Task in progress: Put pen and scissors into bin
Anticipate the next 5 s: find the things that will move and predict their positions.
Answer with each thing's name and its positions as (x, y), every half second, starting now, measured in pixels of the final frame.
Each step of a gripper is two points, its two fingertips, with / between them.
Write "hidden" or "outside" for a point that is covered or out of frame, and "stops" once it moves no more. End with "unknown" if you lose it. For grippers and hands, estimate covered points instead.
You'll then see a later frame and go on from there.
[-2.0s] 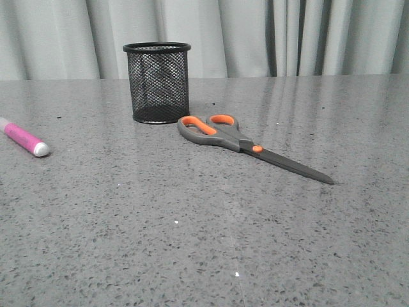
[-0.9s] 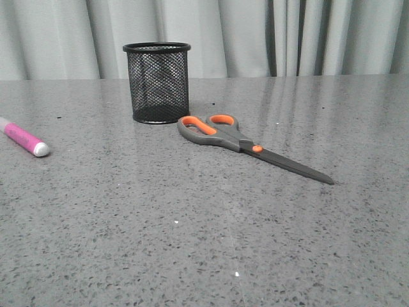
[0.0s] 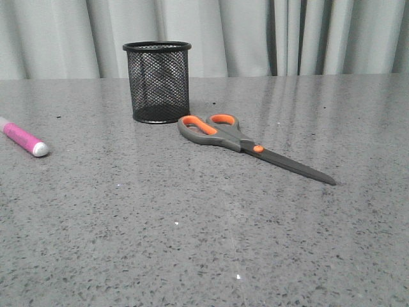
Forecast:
pink pen: (19, 134) (19, 134) (19, 134) (19, 134) (19, 134) (20, 135) (30, 125) (66, 64) (139, 21) (170, 17) (169, 37)
robot's left gripper: outside outside outside outside outside (17, 124)/outside (21, 133)/(17, 137) (65, 19)/(64, 20) outside (172, 20)/(175, 20) (160, 10)/(177, 8)

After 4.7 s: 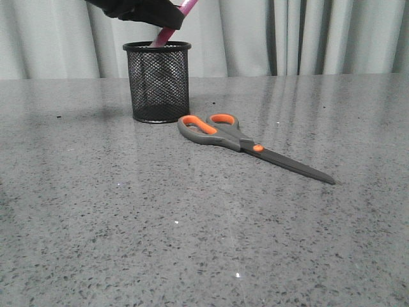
pink pen: (171, 27) (168, 43) (166, 60) (164, 70) stops
grey and orange scissors: (243, 143) (243, 143) (243, 143) (243, 143) (243, 143) (243, 143) (243, 143) (231, 113) (213, 62) (194, 11) (160, 5)
robot's left gripper: (172, 20)/(176, 20) outside outside outside outside stops
robot's right gripper: outside outside outside (336, 10)/(364, 10) (253, 106)/(276, 96) (235, 119)/(259, 110) (224, 147)/(247, 135) (231, 142)/(241, 136) outside outside outside

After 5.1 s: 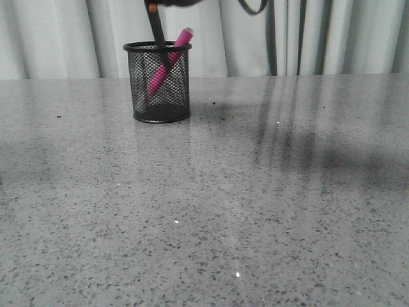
pink pen: (164, 70) (164, 70) (160, 67) (156, 65) (161, 68) stops
grey and orange scissors: (152, 6) (150, 28) (144, 41) (139, 42) (142, 43) stops
robot's right gripper: outside (139, 23)/(153, 21) (137, 31)/(154, 28) outside outside outside stops

